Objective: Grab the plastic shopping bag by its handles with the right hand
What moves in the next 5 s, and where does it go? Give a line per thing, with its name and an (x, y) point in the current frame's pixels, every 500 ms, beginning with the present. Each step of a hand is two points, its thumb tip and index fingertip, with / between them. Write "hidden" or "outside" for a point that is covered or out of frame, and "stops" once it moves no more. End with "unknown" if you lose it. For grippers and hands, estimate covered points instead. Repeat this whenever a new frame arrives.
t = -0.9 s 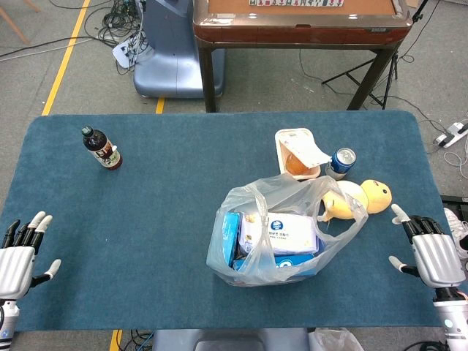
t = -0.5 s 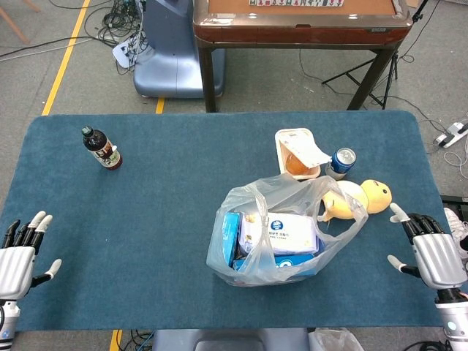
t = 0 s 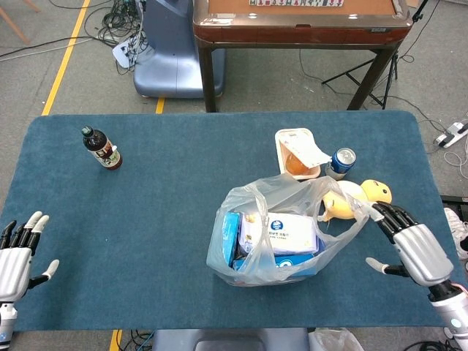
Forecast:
translucent plastic shopping bag with groceries: (274, 234) (273, 233) (270, 236) (268, 238) (267, 243) (265, 245) (261, 247) (262, 245) (261, 245) (263, 241) (272, 244)
left robot hand: (57, 261)/(48, 216) (55, 263)/(45, 218) (52, 265)/(42, 220) (51, 265)/(41, 221) (48, 269)/(37, 224) (49, 269)/(38, 224) (50, 268)/(40, 223) (50, 268)/(40, 224) (49, 270)/(38, 225) stops
right robot hand: (367, 260)/(361, 208) (341, 269)/(326, 211) (324, 283)/(293, 220) (311, 287)/(279, 227) (299, 284)/(265, 227) (292, 289)/(255, 237) (277, 301)/(235, 261) (279, 292)/(243, 254) (275, 288)/(235, 253) (279, 275)/(237, 240) (281, 273)/(242, 246)

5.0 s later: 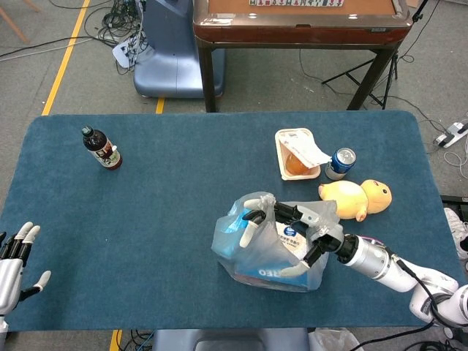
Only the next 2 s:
translucent plastic shopping bag with groceries: (272, 244) (272, 245) (268, 245) (268, 235) (268, 225)
right robot hand: (281, 273)/(242, 246) (279, 282)/(230, 227) (266, 273)/(230, 254) (282, 216)/(262, 195) (264, 170)/(265, 168)

